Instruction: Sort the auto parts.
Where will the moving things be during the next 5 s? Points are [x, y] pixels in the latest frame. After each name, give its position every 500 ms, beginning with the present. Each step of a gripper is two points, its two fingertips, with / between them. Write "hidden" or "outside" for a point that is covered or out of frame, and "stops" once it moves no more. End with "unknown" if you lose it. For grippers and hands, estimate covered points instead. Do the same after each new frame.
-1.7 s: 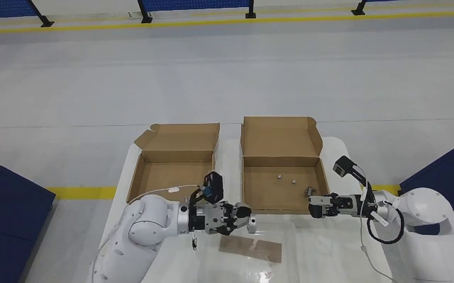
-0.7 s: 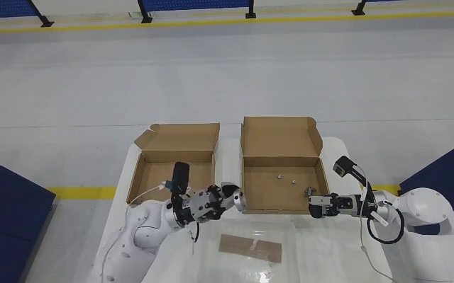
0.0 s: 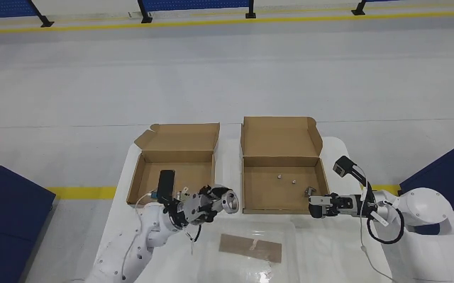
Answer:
silver metal ring: [231, 202] [219, 194] [201, 184] [178, 173] [169, 169] [168, 173] [168, 177] [172, 180] [179, 184] [179, 183] [184, 180]
robot's left gripper: [233, 192]/[233, 193] [219, 180]/[219, 182] [211, 176]/[211, 177] [177, 156]/[177, 158] [171, 152]/[170, 154] [180, 157]/[180, 159] [191, 169]/[191, 171] [166, 157]/[165, 159] [194, 171]/[194, 174] [185, 167]/[184, 169] [186, 166]/[186, 168]

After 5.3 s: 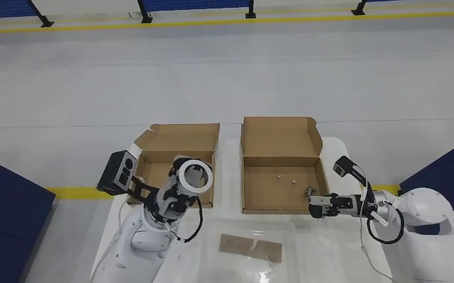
silver metal ring: [195, 177] [210, 177] [218, 177] [223, 177] [215, 169] [211, 166] [211, 166] [211, 166] [211, 166] [205, 172] [196, 179]
robot's left gripper: [200, 163]/[200, 165] [203, 163]/[203, 164] [222, 167]/[223, 168] [223, 169]/[223, 170] [210, 159]/[211, 160] [210, 159]/[211, 160] [210, 159]/[211, 160] [210, 159]/[211, 160] [210, 159]/[211, 160] [203, 166]/[203, 166] [195, 173]/[196, 173]

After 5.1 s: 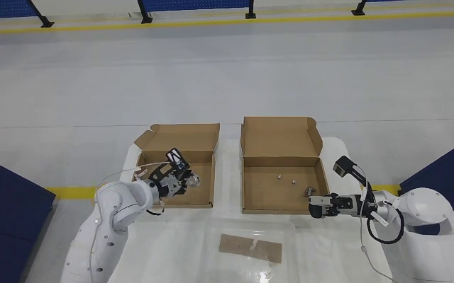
silver metal ring: [194, 180] [189, 183] [185, 183] [185, 183] [186, 184] [187, 185] [189, 186] stops
robot's left gripper: [193, 173]/[193, 174] [186, 178]/[186, 179] [180, 179]/[180, 180] [182, 181]/[183, 182] [183, 181]/[184, 181] [183, 184]/[184, 184] [181, 184]/[188, 186] [172, 173]/[197, 183] [171, 167]/[201, 180] [178, 166]/[206, 176] [188, 165]/[205, 175]

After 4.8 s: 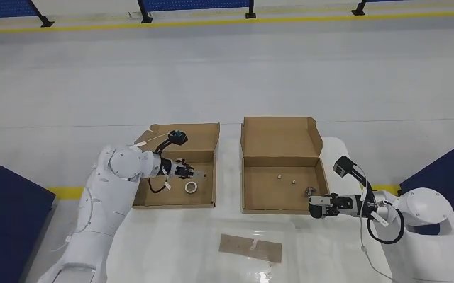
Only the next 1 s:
robot's left gripper: [185, 165]/[207, 175] [187, 170]/[199, 181] [185, 174]/[191, 188]

